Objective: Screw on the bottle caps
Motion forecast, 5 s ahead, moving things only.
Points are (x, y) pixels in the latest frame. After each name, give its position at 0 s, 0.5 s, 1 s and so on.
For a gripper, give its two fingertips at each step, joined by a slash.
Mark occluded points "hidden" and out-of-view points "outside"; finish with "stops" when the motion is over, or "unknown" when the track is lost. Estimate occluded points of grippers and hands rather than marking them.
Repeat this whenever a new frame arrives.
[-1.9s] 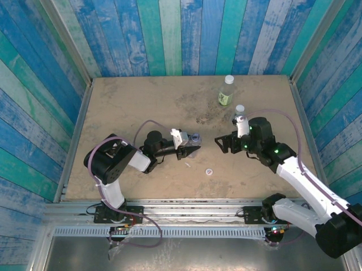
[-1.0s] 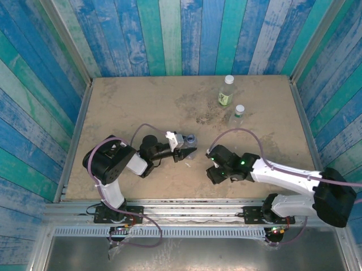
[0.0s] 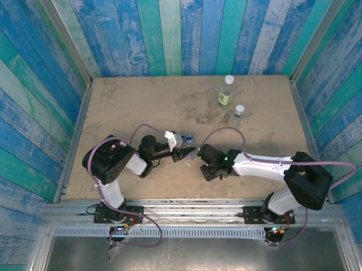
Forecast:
robot's right gripper: (204, 173)/(212, 169) (205, 173)/(211, 170) (206, 173)/(211, 170) (204, 163)/(210, 160) (194, 145)/(200, 141) (192, 137)/(197, 133) (188, 137)/(194, 134) (188, 138)/(193, 134) (187, 139)/(192, 134) (186, 138)/(192, 134) (186, 135)/(193, 130)

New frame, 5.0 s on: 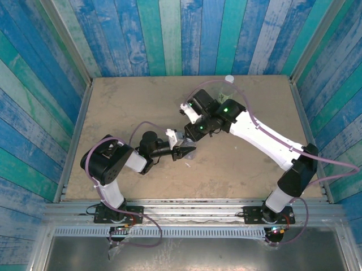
clear plastic bottle with pink label: (190, 146) (190, 146) (190, 146) (190, 146) (190, 147) (189, 148) (189, 148) (188, 148) (188, 148) (188, 145) (188, 139)
white bottle cap with red mark: hidden (189, 136) (189, 136) (189, 136) (190, 136) (190, 136) (190, 137) (191, 137) (190, 137) (190, 134) (192, 128)
robot's left gripper: (193, 140)/(195, 148) (193, 140)/(195, 148) (192, 139)/(195, 148) (192, 139)/(195, 148) (193, 140)/(195, 148) (192, 141)/(195, 149) (193, 141)/(194, 149) (193, 142)/(194, 151) (193, 141)/(194, 151) (192, 139)/(194, 148) (192, 131)/(195, 140)
robot's right gripper: (186, 135)/(193, 130) (190, 137)/(194, 134) (189, 138)/(195, 134) (190, 136)/(195, 133) (189, 136)/(195, 133) (192, 133)/(201, 123) (192, 140)/(195, 127) (191, 142)/(191, 132) (190, 141)/(191, 134) (191, 138)/(192, 133) (191, 129)/(196, 126)

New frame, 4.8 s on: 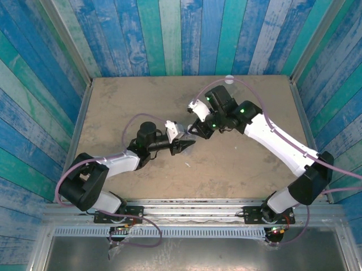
clear plastic bottle with pink label: (188, 139) (188, 139) (189, 143) (189, 146) (189, 147) (189, 145) (188, 140) (188, 138) (188, 143) (188, 146) (188, 148)
white bottle cap with red mark: (191, 128) (192, 128) (194, 133) (194, 137) (194, 139) (194, 137) (193, 131) (193, 130) (195, 135) (194, 138) (194, 140)
robot's left gripper: (191, 133)/(195, 141) (193, 132)/(196, 140) (194, 136)/(196, 145) (194, 142)/(195, 151) (194, 142)/(195, 152) (194, 143)/(195, 152) (192, 132)/(195, 141) (192, 127)/(196, 136) (194, 138)/(195, 147) (194, 142)/(195, 152) (194, 144)/(194, 153)
robot's right gripper: (191, 131)/(194, 127) (191, 130)/(197, 125) (198, 142)/(205, 127) (199, 141)/(199, 128) (196, 143)/(195, 134) (194, 142)/(194, 136) (192, 131)/(195, 127) (188, 130)/(200, 124) (200, 143)/(201, 128) (197, 144)/(196, 133) (195, 144)/(194, 137)

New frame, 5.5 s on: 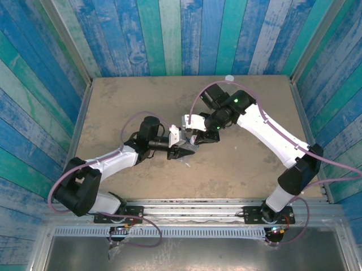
clear plastic bottle with pink label: (188, 148) (187, 141) (187, 137) (187, 140) (188, 145) (188, 144) (188, 142) (188, 137) (190, 138) (191, 140) (193, 142)
white bottle cap with red mark: (194, 139) (193, 134) (193, 130) (193, 134) (194, 137) (193, 137) (193, 134) (195, 130) stops
robot's left gripper: (194, 143)/(194, 153) (193, 137)/(195, 146) (190, 131)/(193, 140) (193, 137)/(194, 147) (194, 140)/(194, 150) (194, 140)/(195, 150) (194, 136)/(195, 146) (193, 131)/(195, 140) (193, 130)/(195, 140) (197, 135)/(196, 146) (197, 134)/(196, 145)
robot's right gripper: (195, 144)/(194, 135) (194, 139)/(195, 133) (190, 131)/(197, 128) (198, 145)/(201, 128) (195, 141)/(192, 128) (194, 142)/(191, 133) (193, 139)/(192, 132) (192, 130)/(198, 127) (193, 131)/(202, 121) (193, 138)/(193, 124) (191, 137)/(191, 126)

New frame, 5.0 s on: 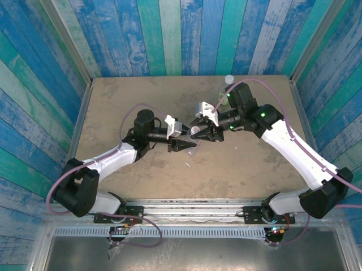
clear plastic bottle with pink label: (193, 142) (193, 141) (191, 139) (189, 137) (189, 128) (188, 123) (190, 133) stops
white bottle cap with red mark: (195, 131) (195, 130) (194, 128) (192, 125) (192, 116) (191, 111) (191, 121) (191, 122) (191, 120) (192, 118) (194, 119)
robot's left gripper: (197, 134)/(196, 145) (197, 134)/(197, 145) (197, 129)/(197, 146) (197, 130)/(197, 142) (196, 119)/(199, 129) (195, 115)/(198, 124) (197, 127)/(198, 137) (198, 130)/(198, 140) (198, 128)/(198, 137) (195, 123)/(197, 131) (191, 117)/(197, 134)
robot's right gripper: (191, 137)/(191, 126) (192, 134)/(192, 127) (192, 133)/(192, 126) (189, 130)/(189, 123) (188, 118)/(191, 112) (186, 115)/(194, 109) (192, 121)/(196, 109) (188, 128)/(189, 118) (188, 125)/(189, 119) (188, 120)/(193, 116) (191, 121)/(197, 118)

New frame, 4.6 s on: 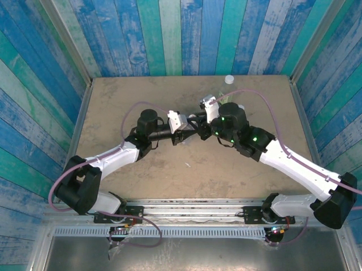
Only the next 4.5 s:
clear plastic bottle with pink label: (189, 129) (191, 132) (200, 119) (196, 118) stops
white bottle cap with red mark: (192, 118) (195, 120) (198, 107) (194, 106) stops
robot's left gripper: (194, 122)/(197, 130) (188, 116)/(197, 135) (173, 126)/(185, 142) (169, 129)/(182, 144) (169, 129)/(182, 144) (168, 128)/(181, 143) (147, 119)/(164, 129) (125, 125)/(144, 128) (116, 123)/(134, 122) (114, 122)/(132, 121)
robot's right gripper: (189, 120)/(194, 116) (192, 121)/(198, 118) (196, 109)/(201, 106) (191, 107)/(196, 104) (189, 107)/(196, 104) (187, 107)/(203, 98) (238, 105)/(261, 102) (249, 125)/(271, 125) stops

